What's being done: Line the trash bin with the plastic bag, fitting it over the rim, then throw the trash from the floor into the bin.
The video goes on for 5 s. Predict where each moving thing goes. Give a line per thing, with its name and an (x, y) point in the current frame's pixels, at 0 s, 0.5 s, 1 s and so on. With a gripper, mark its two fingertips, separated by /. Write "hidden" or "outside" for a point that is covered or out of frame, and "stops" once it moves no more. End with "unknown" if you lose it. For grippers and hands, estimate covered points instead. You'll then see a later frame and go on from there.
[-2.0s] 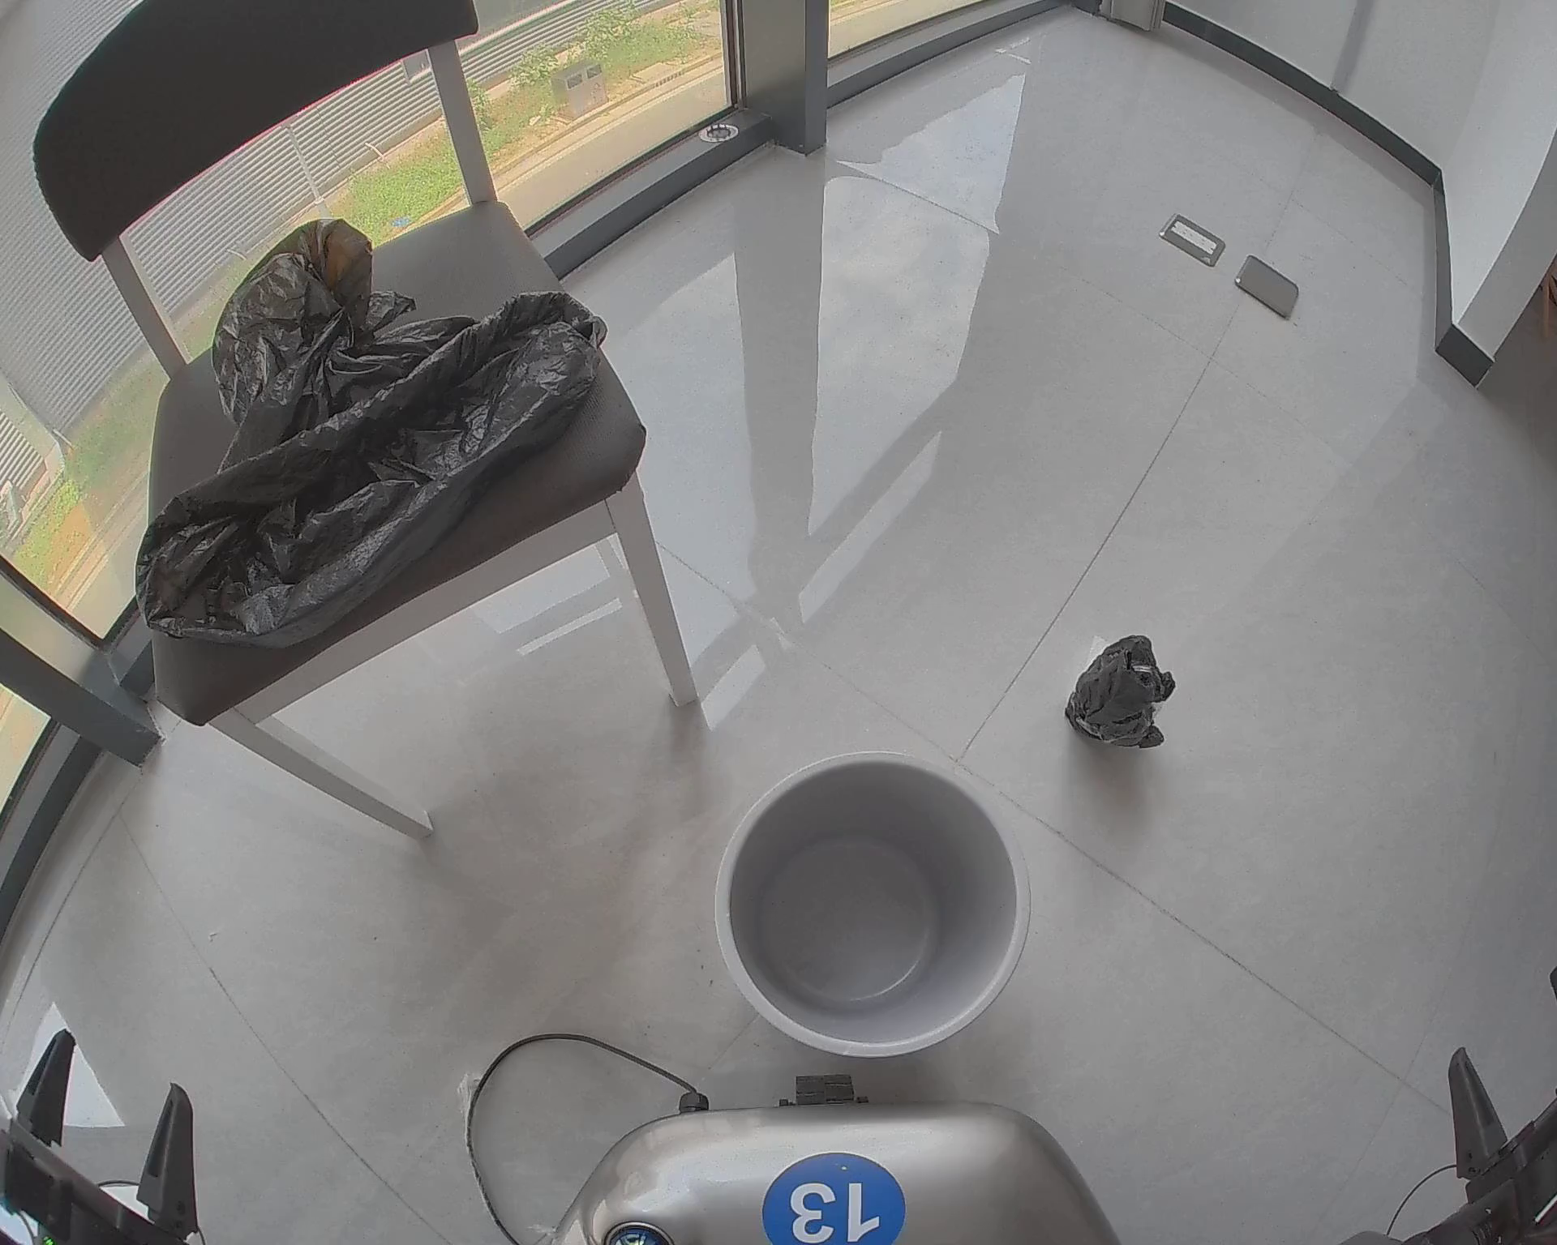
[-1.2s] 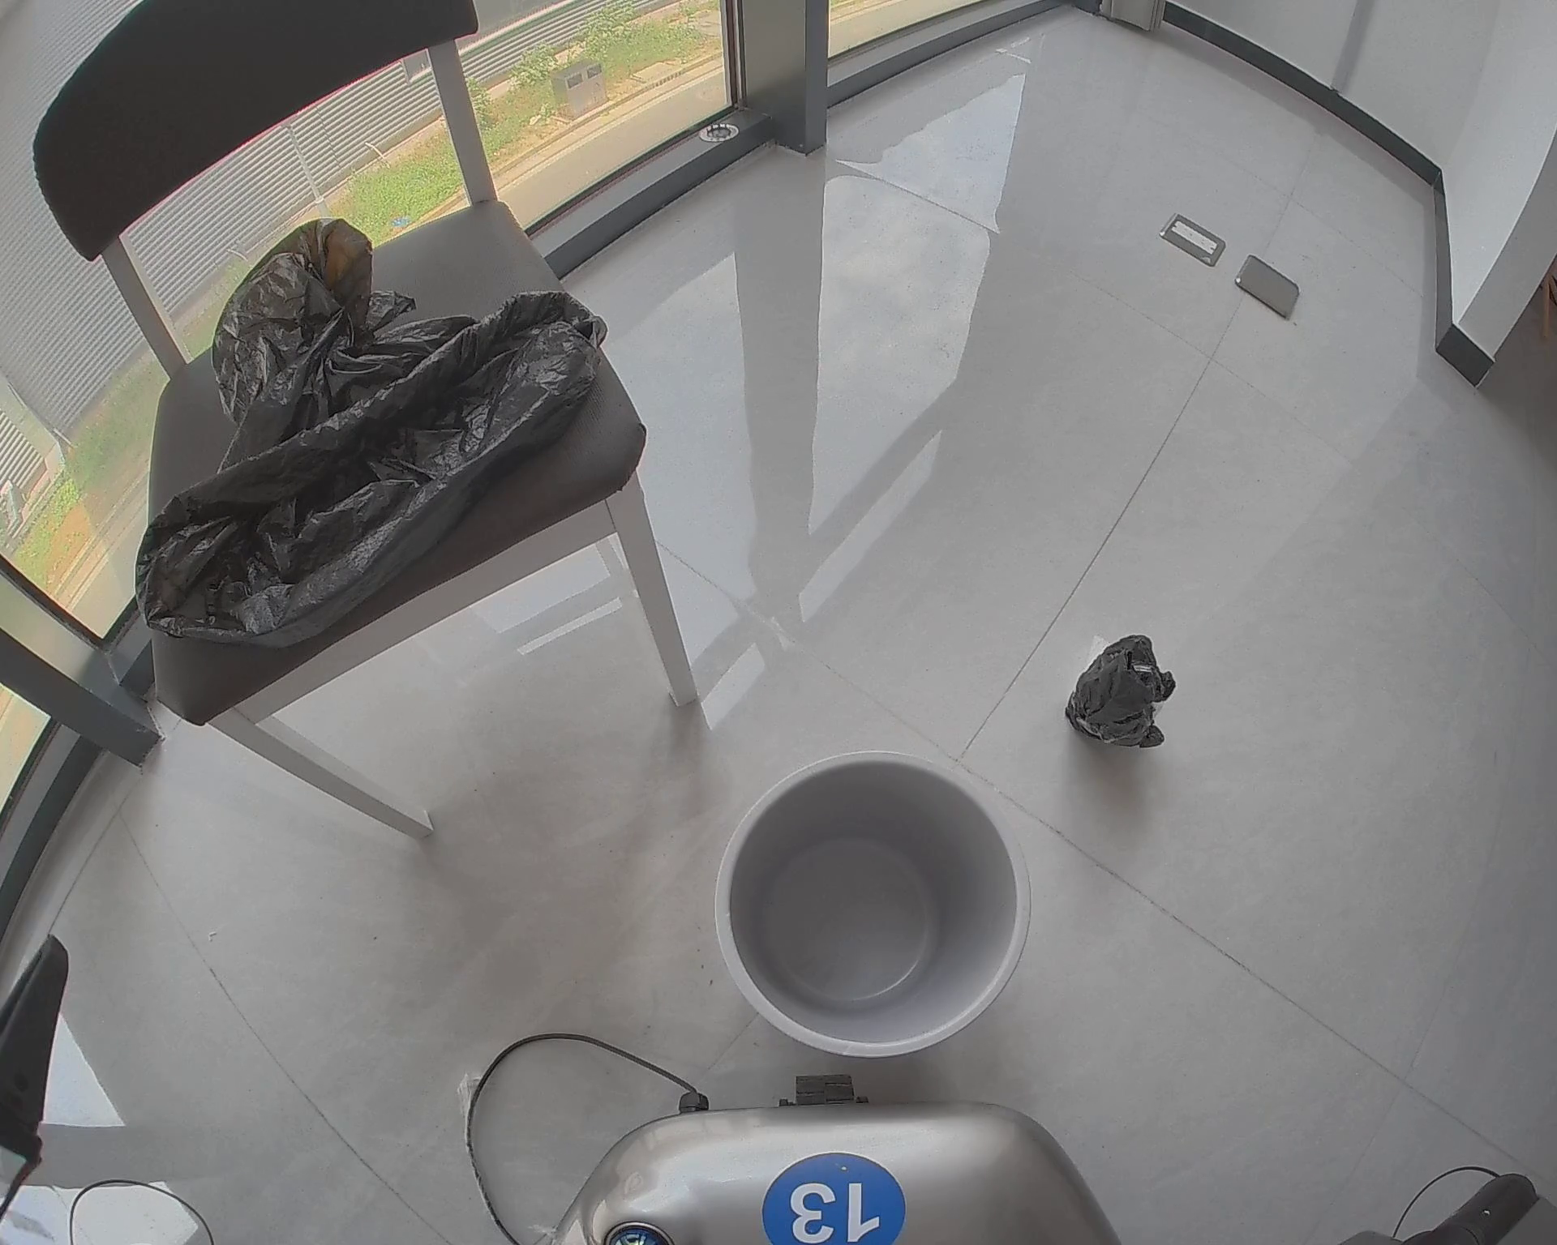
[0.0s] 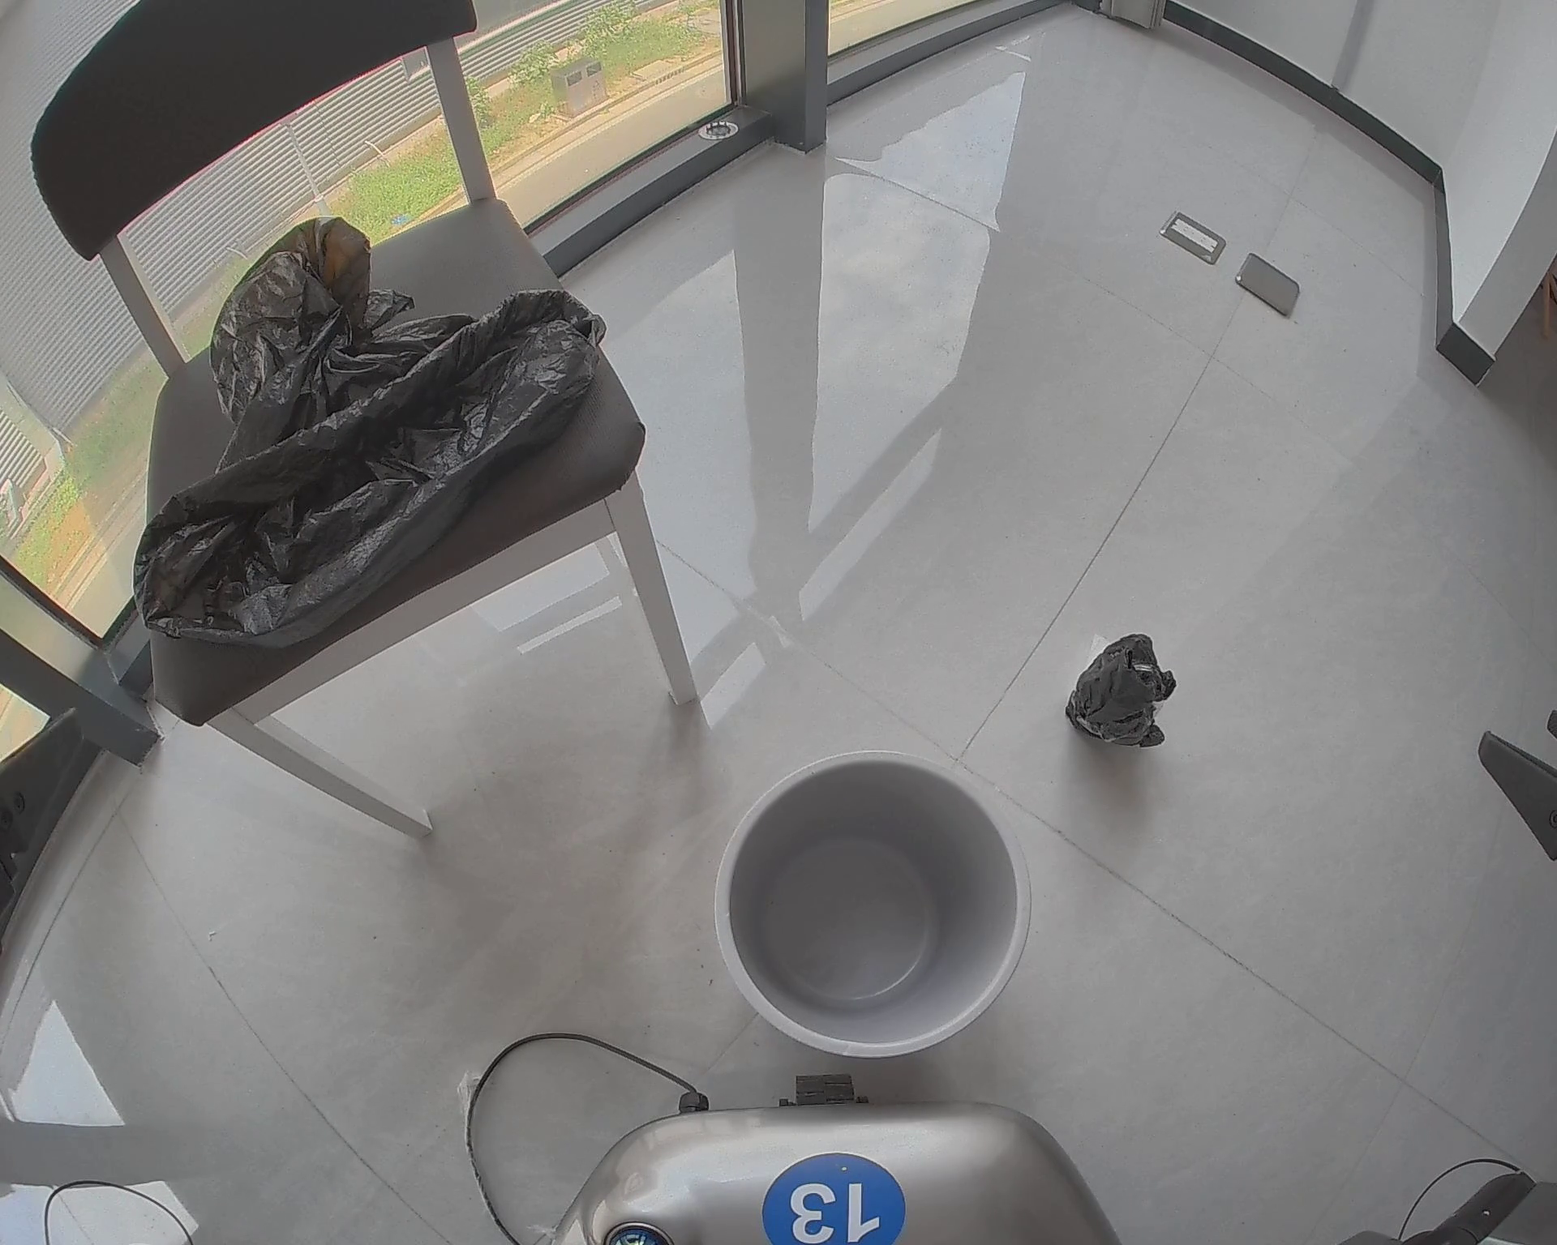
robot's left gripper: outside/(80, 732) (26, 747)/(137, 779) (41, 683)/(150, 677) (50, 616)/(157, 602) (61, 597)/(169, 579) (77, 587)/(184, 568) (87, 592)/(193, 574) (111, 591)/(180, 580) (150, 587)/(154, 586) (163, 575)/(168, 574) (131, 597)/(242, 589)
robot's right gripper: (1488, 742)/(1552, 725) (1479, 737)/(1544, 720) (1470, 622)/(1537, 622) (1452, 601)/(1518, 594) (1448, 599)/(1514, 590) (1450, 587)/(1516, 580) (1461, 559)/(1525, 554) (1471, 528)/(1534, 524) (1468, 536)/(1533, 529) (1409, 568)/(1489, 539) (1390, 550)/(1473, 519)

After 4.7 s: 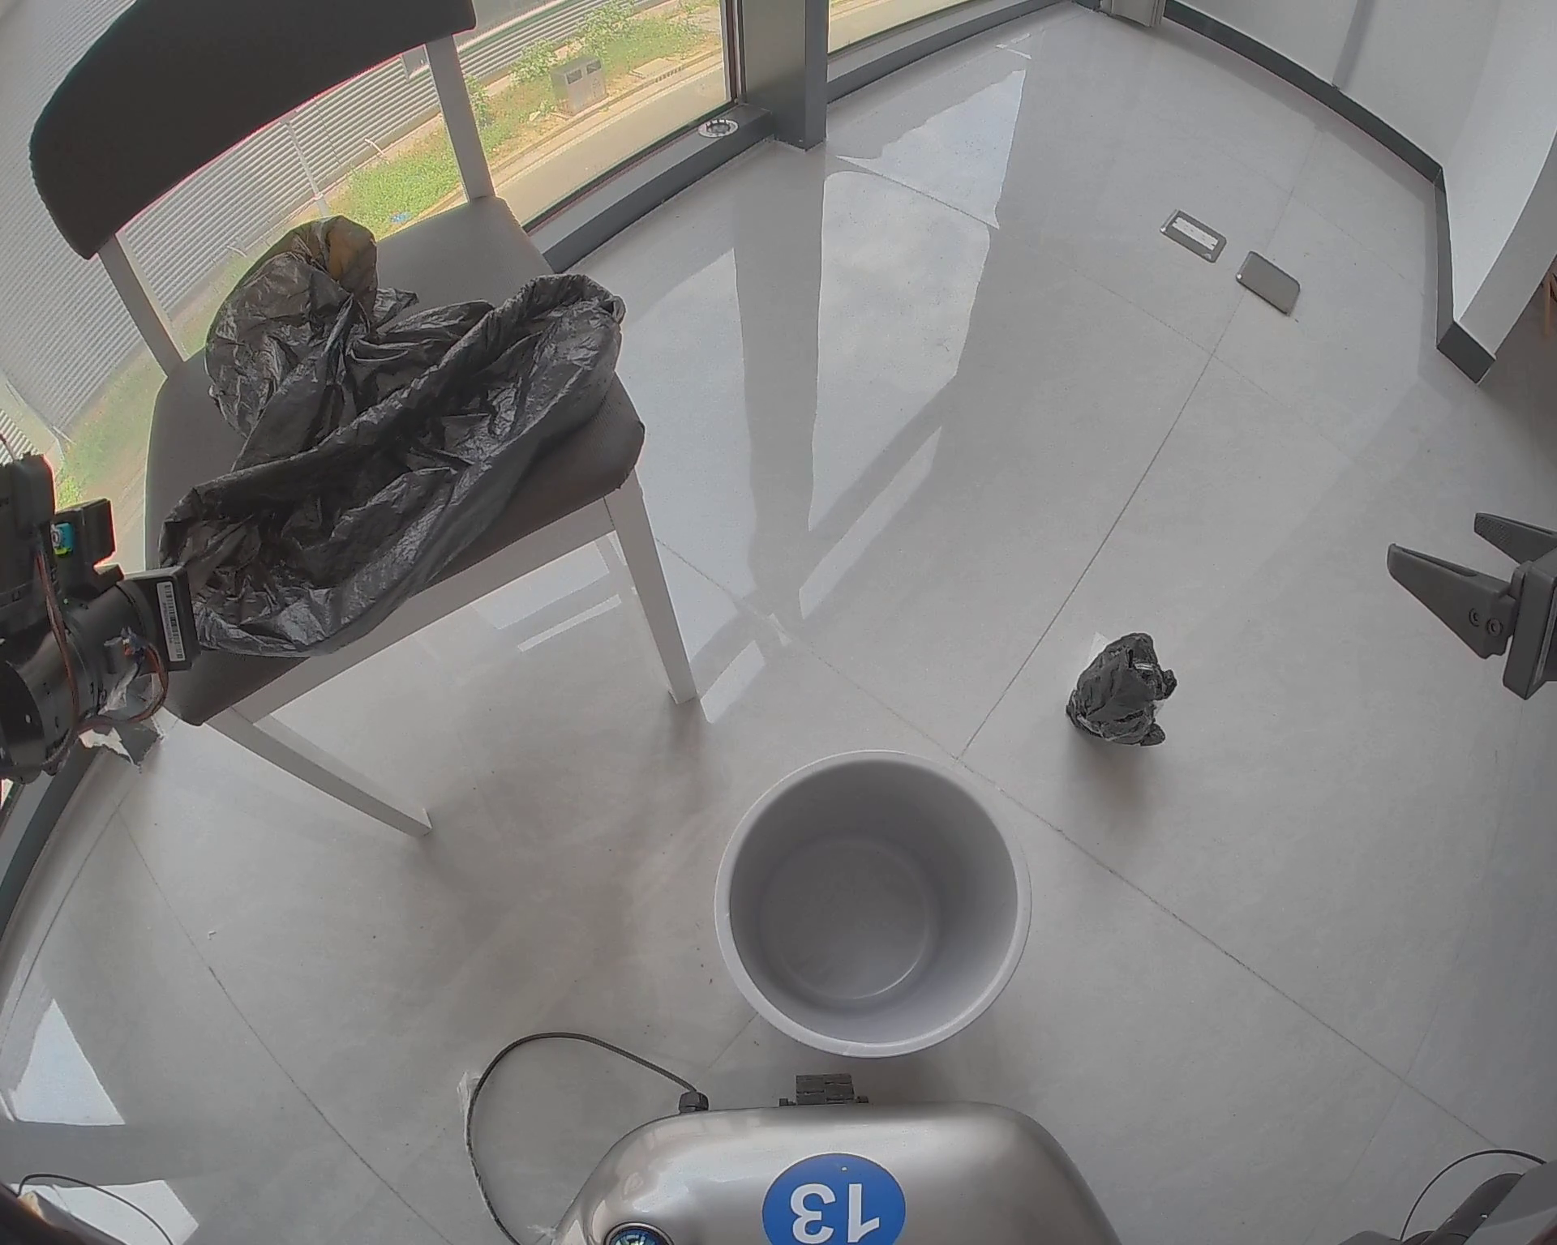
black plastic bin liner: (372, 440) (372, 442) (381, 439) (395, 434) (438, 425) (526, 417) (621, 427) (687, 411) (739, 399) stops
robot's left gripper: (168, 590)/(179, 589) (135, 593)/(249, 583) (157, 594)/(262, 586) (209, 589)/(214, 589) (273, 538)/(279, 538) (370, 420)/(378, 421) (490, 325)/(500, 326) (608, 265)/(618, 265) (654, 201)/(666, 200) (680, 190)/(692, 187) (689, 189)/(702, 186)
robot's right gripper: (1394, 557)/(1477, 529) (1391, 538)/(1474, 508) (1386, 537)/(1470, 503) (1383, 531)/(1470, 498) (1308, 561)/(1407, 524) (1234, 618)/(1339, 567) (1139, 721)/(1250, 638) (1018, 768)/(1133, 663) (936, 702)/(1047, 607) (954, 576)/(1067, 506) (900, 564)/(1009, 502)

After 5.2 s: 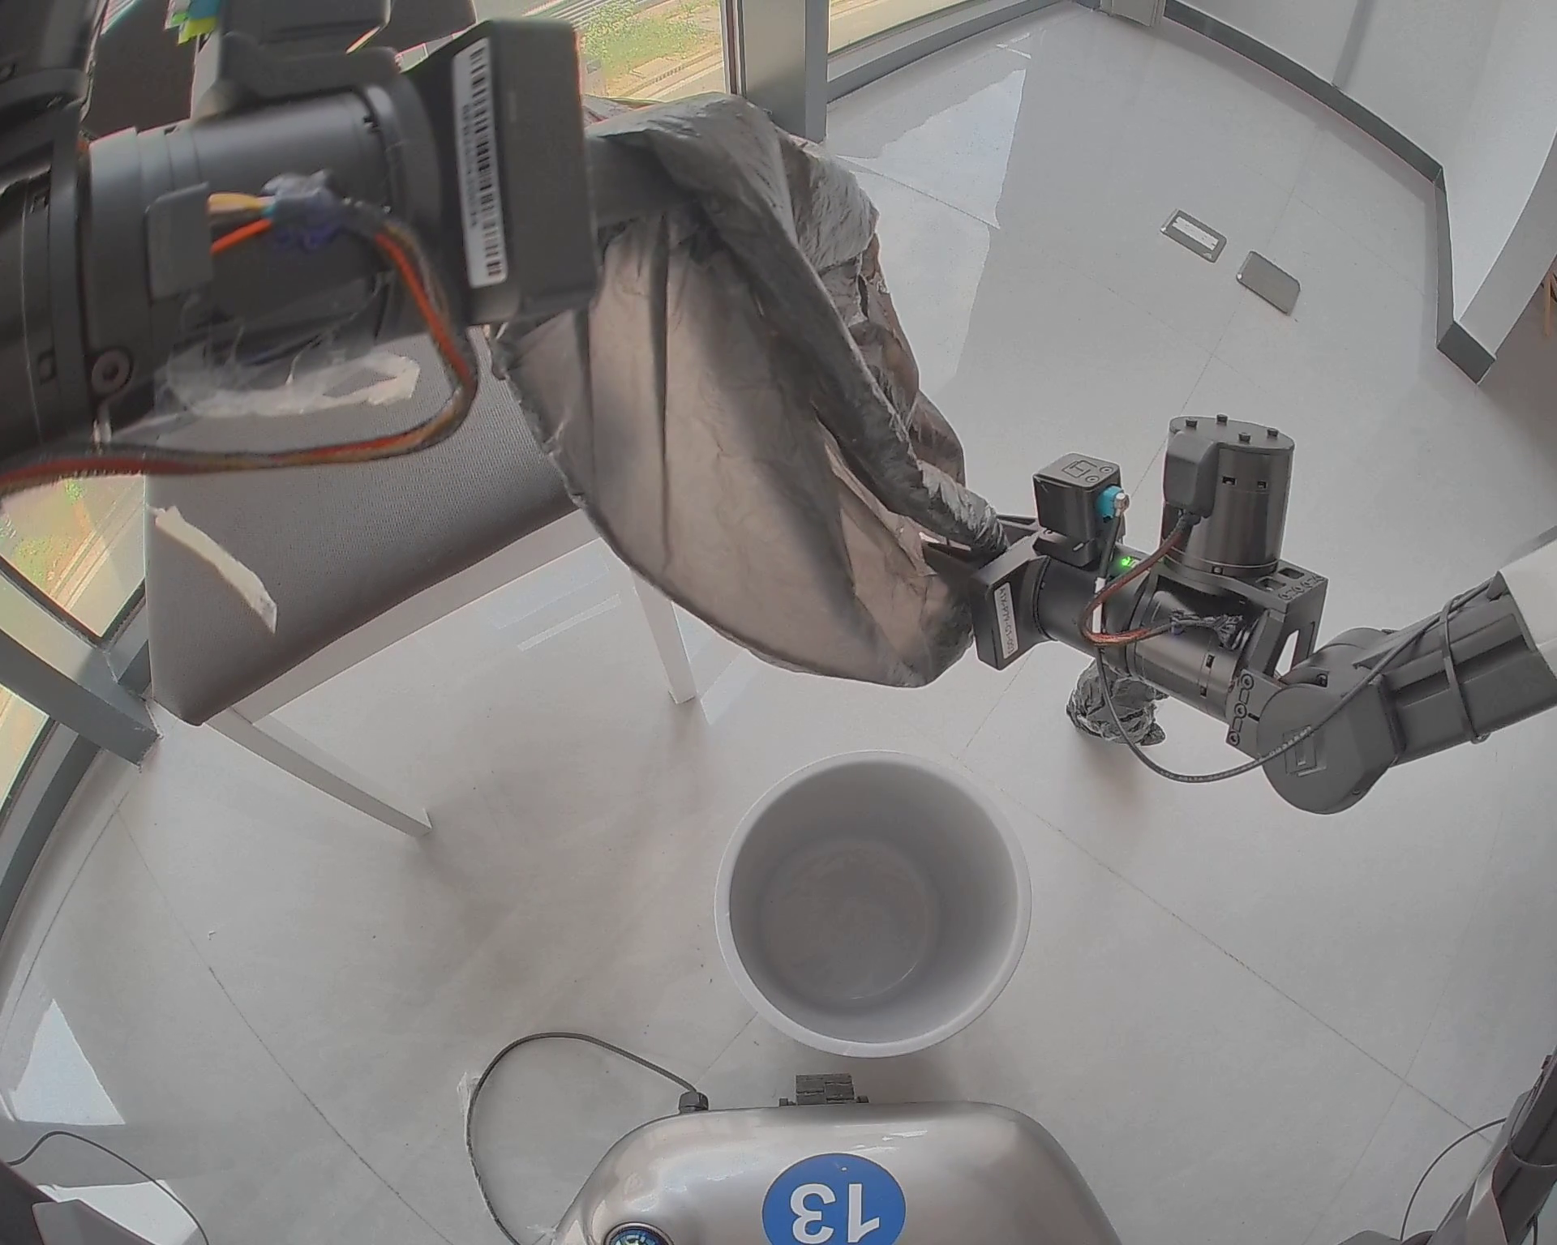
black plastic bin liner: (735, 396) (759, 579) (814, 767) (890, 959) (954, 1034) (969, 1031) (948, 997) (928, 962) (906, 946) (899, 936) (886, 924)
robot's left gripper: (688, 186)/(701, 184) (689, 366)/(702, 367) (542, 832)/(552, 837) (679, 979)/(690, 986) (837, 1080)/(847, 1084) (903, 1030)/(912, 1033) (864, 959)/(872, 961) (796, 913)/(804, 914) (720, 910)/(727, 911) (732, 894)/(739, 894) (719, 879)/(726, 880)
robot's right gripper: (928, 551)/(962, 531) (973, 616)/(978, 612) (1060, 771)/(1065, 766) (1118, 924)/(1122, 917) (1124, 988)/(1129, 983) (1091, 973)/(1095, 968) (1005, 916)/(1010, 912) (1076, 879)/(1080, 876) (1101, 874)/(1106, 872) (1084, 857)/(1088, 855) (1054, 847)/(1080, 833)

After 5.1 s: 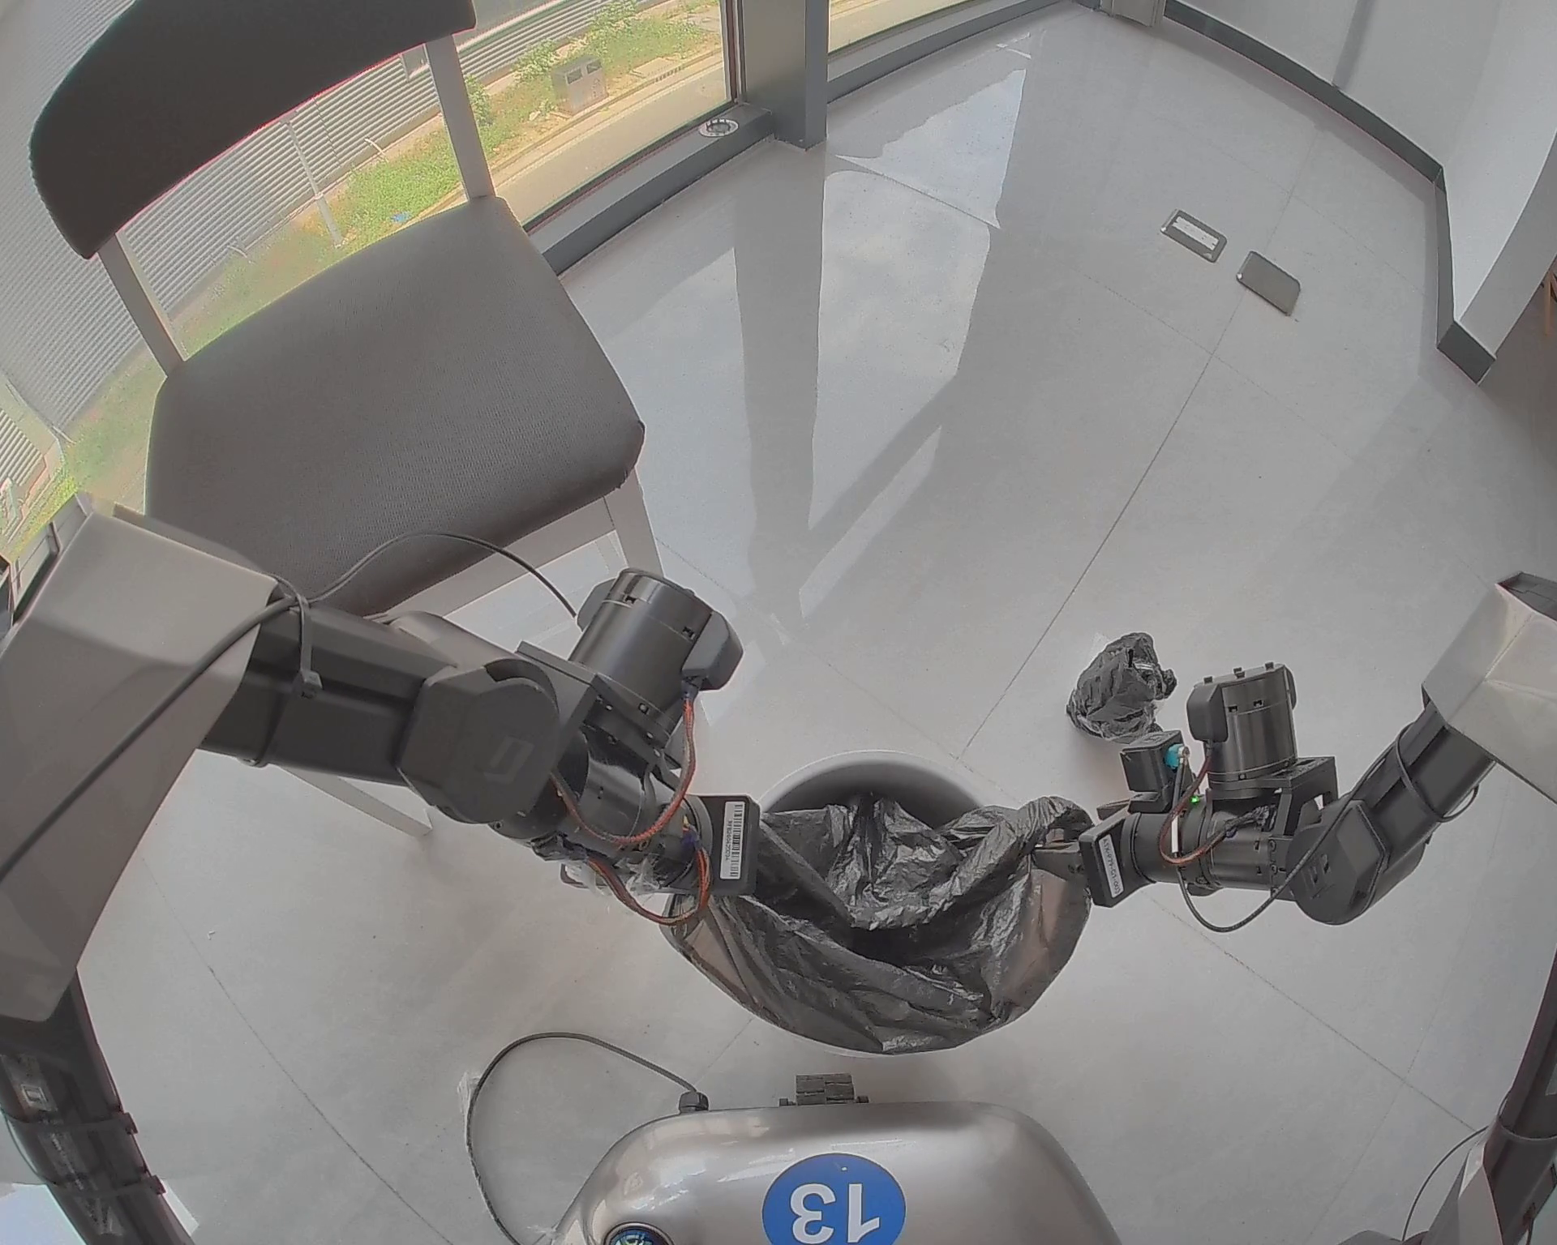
black plastic bin liner: (883, 922) (868, 919) (867, 933) (868, 942) (865, 943) (862, 943) (860, 943) (858, 941) (857, 935) (870, 908) (877, 875)
robot's left gripper: (714, 876)/(720, 877) (690, 879)/(697, 879) (618, 882)/(749, 889) (629, 869)/(774, 880) (638, 823)/(792, 838) (661, 777)/(820, 787) (661, 772)/(820, 780) (660, 775)/(819, 783) (657, 777)/(816, 786) (636, 793)/(797, 804) (627, 807)/(790, 821)
robot's right gripper: (1036, 855)/(1098, 820) (1012, 830)/(1104, 778) (986, 815)/(1079, 758) (927, 851)/(1000, 745) (872, 955)/(917, 831) (877, 1003)/(916, 882) (874, 999)/(913, 886) (875, 968)/(915, 863) (876, 908)/(878, 903) (891, 785)/(894, 780) (887, 678)/(890, 673)

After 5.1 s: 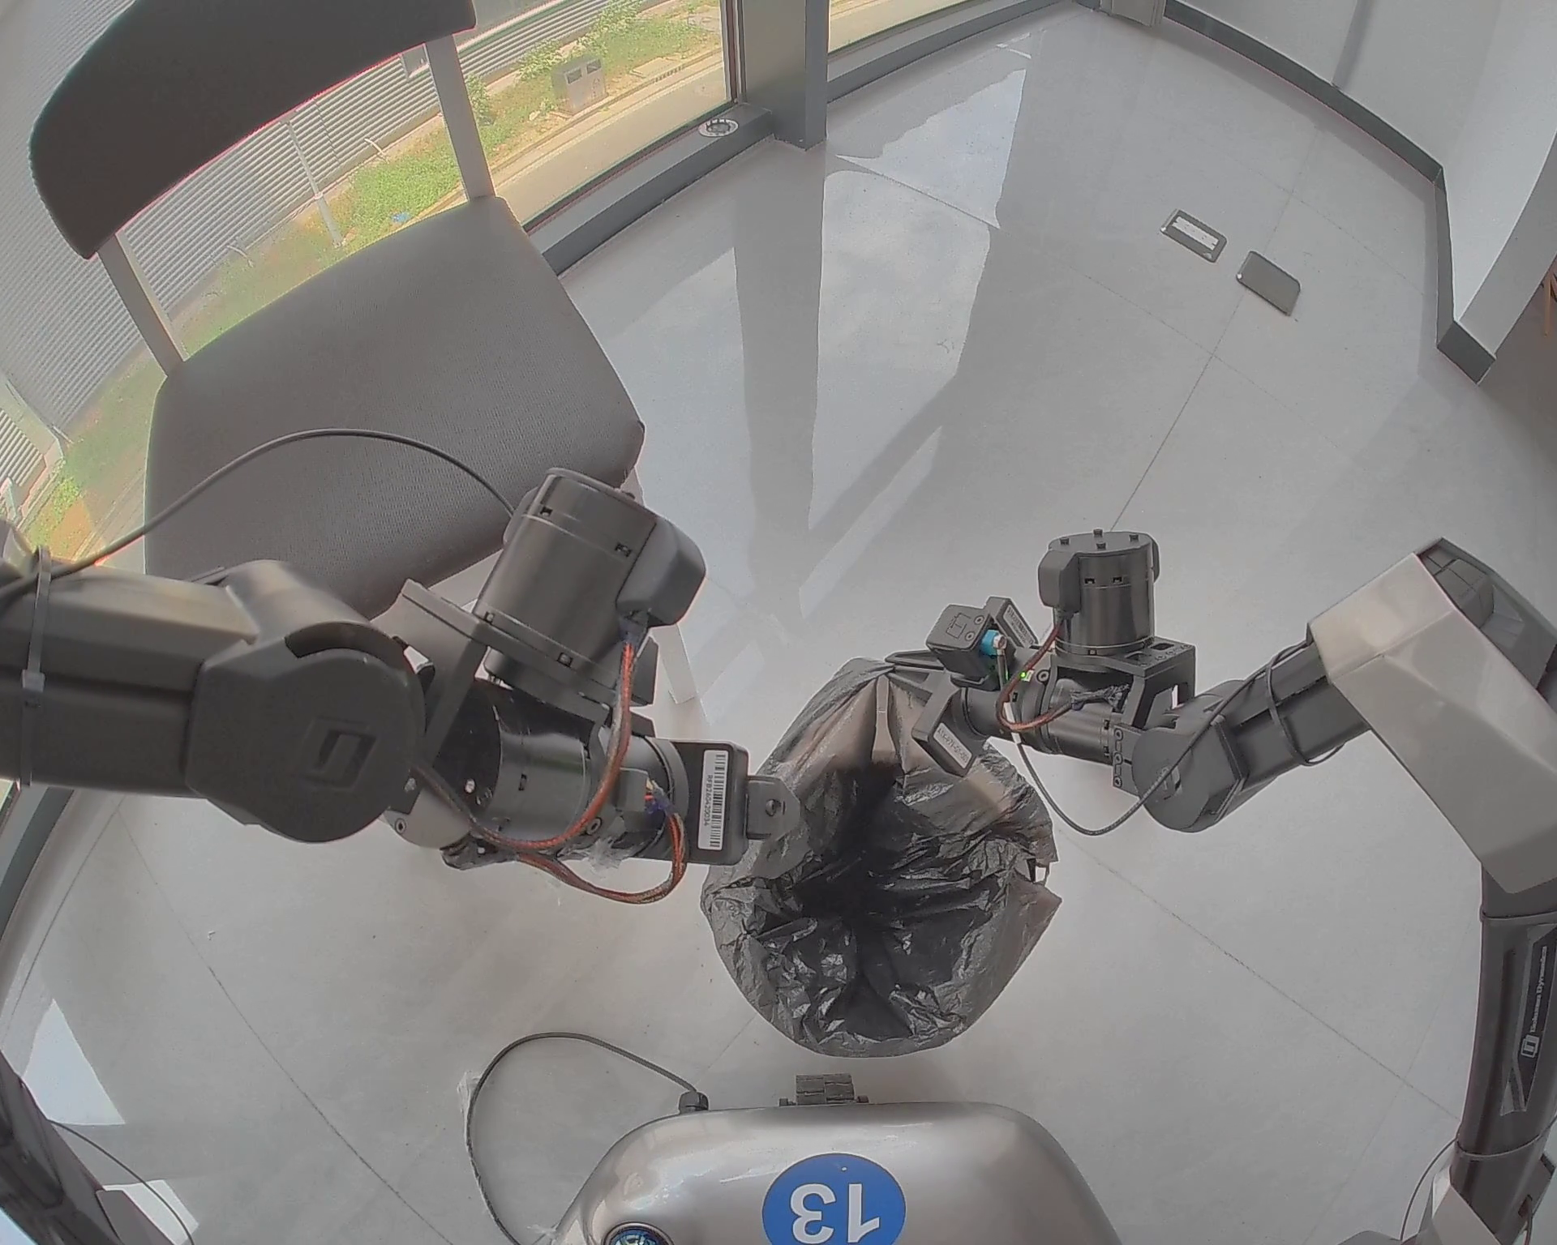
robot's left gripper: (628, 809)/(791, 822) (629, 817)/(791, 832) (629, 828)/(793, 845) (619, 843)/(774, 886) (629, 835)/(783, 880) (626, 825)/(782, 868) (638, 817)/(796, 858) (656, 827)/(814, 869) (674, 834)/(834, 873) (681, 842)/(840, 884) (670, 844)/(827, 893)
robot's right gripper: (887, 673)/(890, 668) (870, 710)/(936, 615) (861, 768)/(931, 669) (964, 805)/(1040, 715) (1146, 759)/(1224, 686) (1187, 745)/(1264, 685) (1161, 722)/(1238, 669) (1116, 696)/(1191, 653) (1084, 699)/(1157, 657) (1130, 688)/(1134, 686) (1158, 666)/(1162, 664)

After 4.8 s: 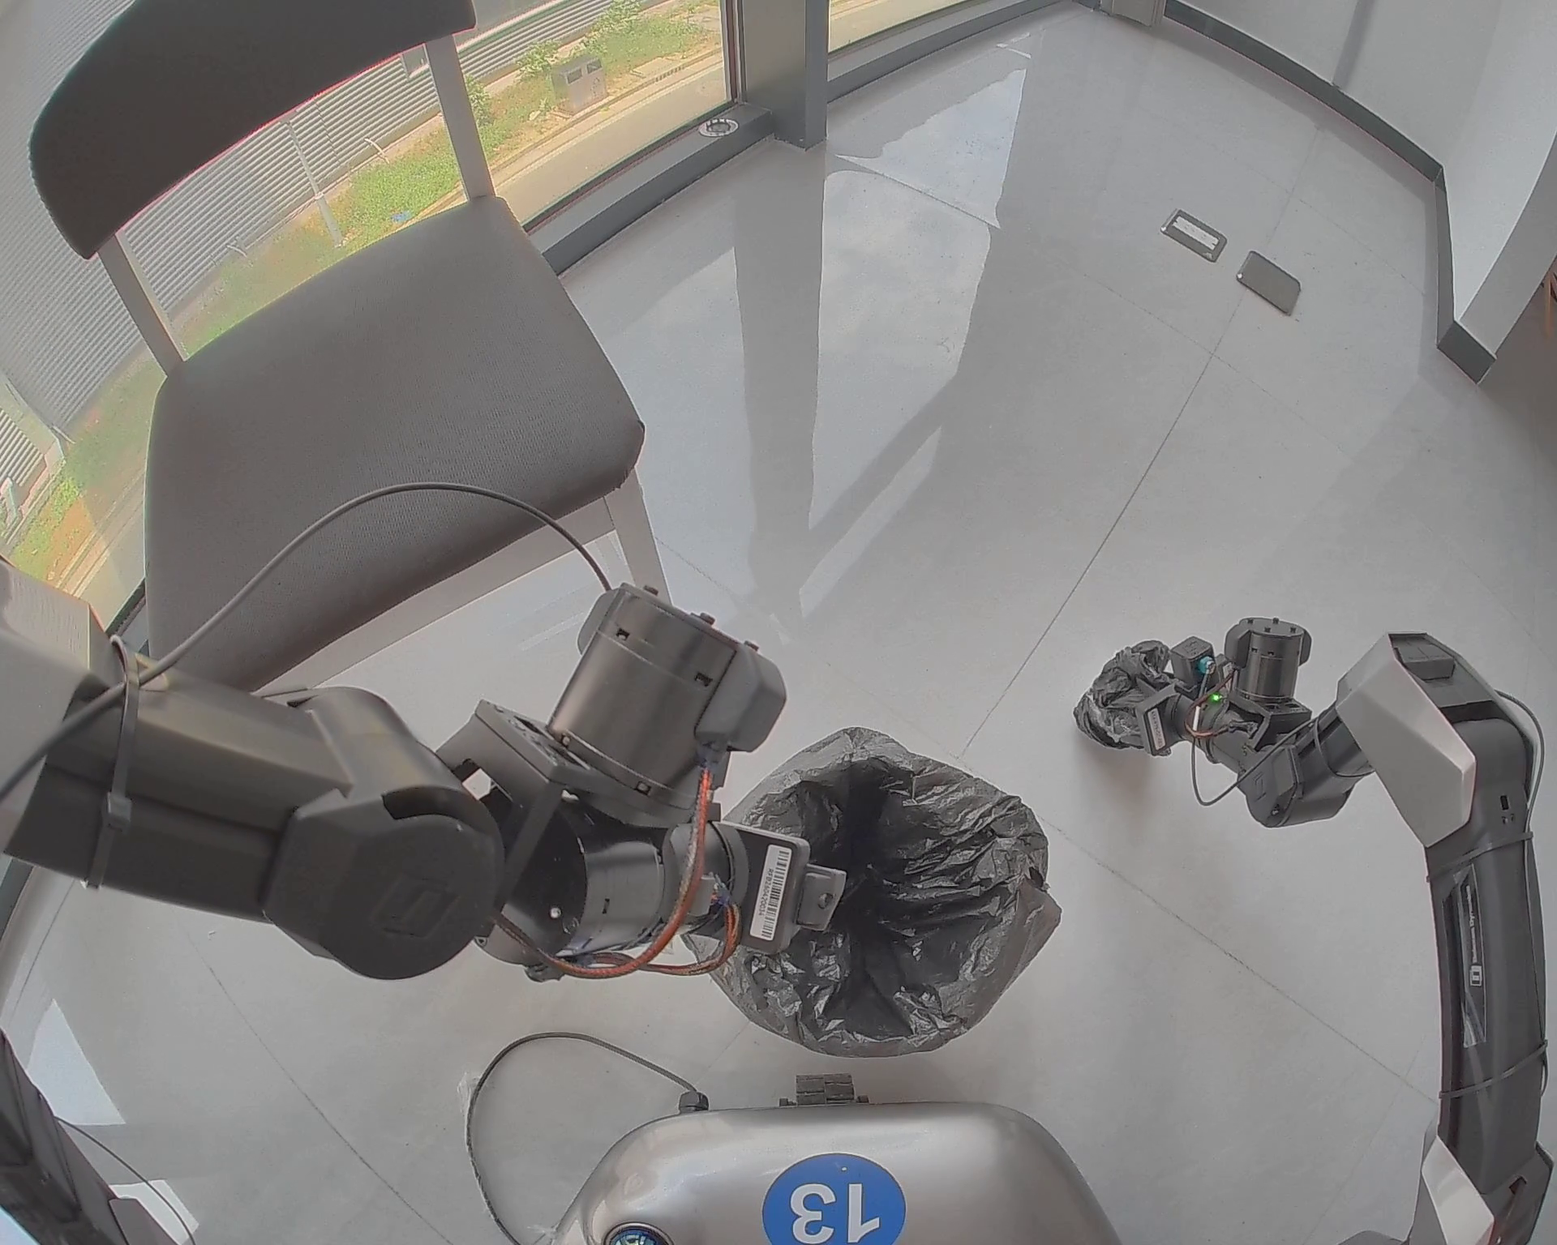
small crumpled black trash bundle: (1131, 698) (1170, 666) (1156, 637) (1036, 671) (984, 749) (933, 827) (881, 905) (858, 920) (854, 925) (848, 897) (841, 890)
robot's left gripper: (676, 846)/(835, 889) (664, 844)/(819, 897) (643, 873)/(795, 931) (590, 869)/(739, 922) (575, 867)/(724, 916) (577, 863)/(726, 912) (579, 857)/(729, 906) (578, 850)/(729, 900) (574, 848)/(726, 899) (575, 847)/(727, 900) (565, 866)/(715, 921)
robot's right gripper: (1143, 681)/(1147, 679) (1189, 647)/(1193, 644) (1174, 616)/(1179, 612) (1065, 648)/(1070, 643) (960, 777)/(964, 770) (936, 870)/(940, 864) (884, 894)/(888, 888) (859, 913)/(862, 908) (855, 922)/(860, 915) (833, 955)/(902, 862) (854, 916)/(930, 825)

